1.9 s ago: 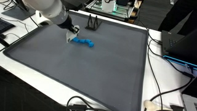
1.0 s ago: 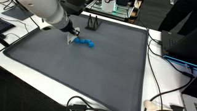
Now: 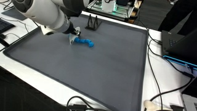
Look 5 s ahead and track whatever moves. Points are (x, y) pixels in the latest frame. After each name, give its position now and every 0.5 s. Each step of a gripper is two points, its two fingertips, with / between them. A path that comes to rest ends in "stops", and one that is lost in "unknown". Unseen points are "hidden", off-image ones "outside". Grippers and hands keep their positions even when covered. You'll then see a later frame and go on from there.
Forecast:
white dough scraper: (74, 36) (75, 35) (76, 35) (76, 34) (76, 34) (76, 32) (76, 31) (78, 29) (83, 26) (87, 22) (89, 19)
gripper: (75, 33)/(76, 34) (76, 33)/(77, 33) (76, 32)/(77, 33) (76, 32)/(78, 33) (77, 32)/(78, 32) (77, 30)/(78, 31) (77, 29)/(78, 29) (79, 27)/(80, 27) (84, 25)/(85, 25) (90, 21)/(90, 22) (91, 18)/(91, 19)

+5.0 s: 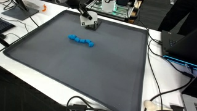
white dough scraper: (89, 19) (88, 18) (88, 18) (90, 18) (91, 18) (90, 19) (90, 21) (90, 22) stops
gripper: (91, 18)/(91, 19) (90, 18)/(91, 19) (90, 18)/(90, 18) (92, 18)/(92, 18) (93, 18)/(92, 18) (91, 20)/(91, 20) (91, 21)/(91, 21) (91, 21)/(91, 22) (91, 22)/(90, 23) stops

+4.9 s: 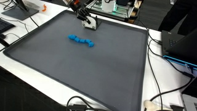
gripper: (91, 23)/(90, 23) (91, 23)/(90, 24) (91, 22)/(89, 25) (90, 19)/(86, 24) (90, 19)/(86, 24) (92, 16)/(88, 21) (91, 13)/(87, 17) (85, 9)/(83, 13) (79, 5)/(80, 9) (75, 2)/(83, 5) (74, 1)/(85, 3)

